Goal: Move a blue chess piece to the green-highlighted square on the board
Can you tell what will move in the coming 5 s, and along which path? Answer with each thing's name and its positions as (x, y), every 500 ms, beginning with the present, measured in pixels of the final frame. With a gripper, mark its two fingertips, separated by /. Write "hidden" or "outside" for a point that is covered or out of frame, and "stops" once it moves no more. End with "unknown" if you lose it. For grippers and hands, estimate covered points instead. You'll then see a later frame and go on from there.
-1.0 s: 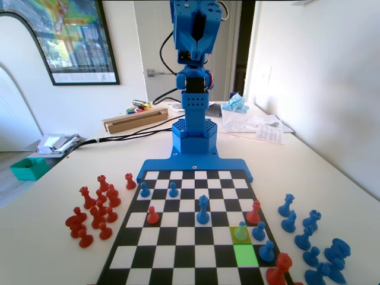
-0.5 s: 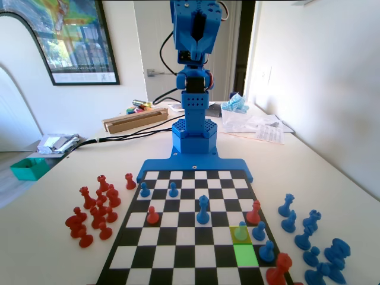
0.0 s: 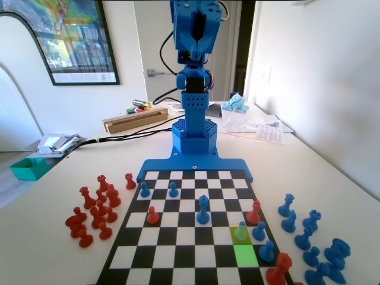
gripper: (191, 75)/(194, 75) (191, 76)/(191, 76) (192, 69)/(192, 69) (194, 109)/(194, 109) (190, 163)/(190, 163) (199, 204)/(199, 204) (226, 219)/(229, 221) (233, 223)/(243, 229) (233, 230)/(245, 237) (233, 235)/(244, 241) (231, 241)/(242, 247)

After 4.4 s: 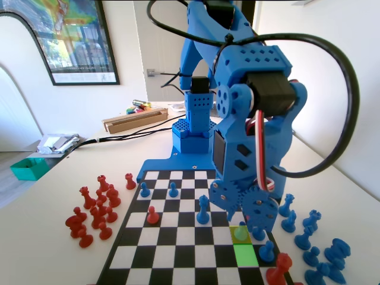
blue pawn: (241, 232) (239, 233) (237, 233) (236, 234) (239, 246) (246, 254) stops
gripper: (232, 234)/(244, 240) (231, 241)/(242, 248) (231, 241)/(235, 243) (226, 240)/(228, 241) (232, 252)/(234, 253) (234, 264)/(236, 265) (240, 256)/(242, 258) (239, 259)/(245, 263) (231, 255)/(244, 263) (234, 230)/(253, 239) (222, 96)/(222, 96)

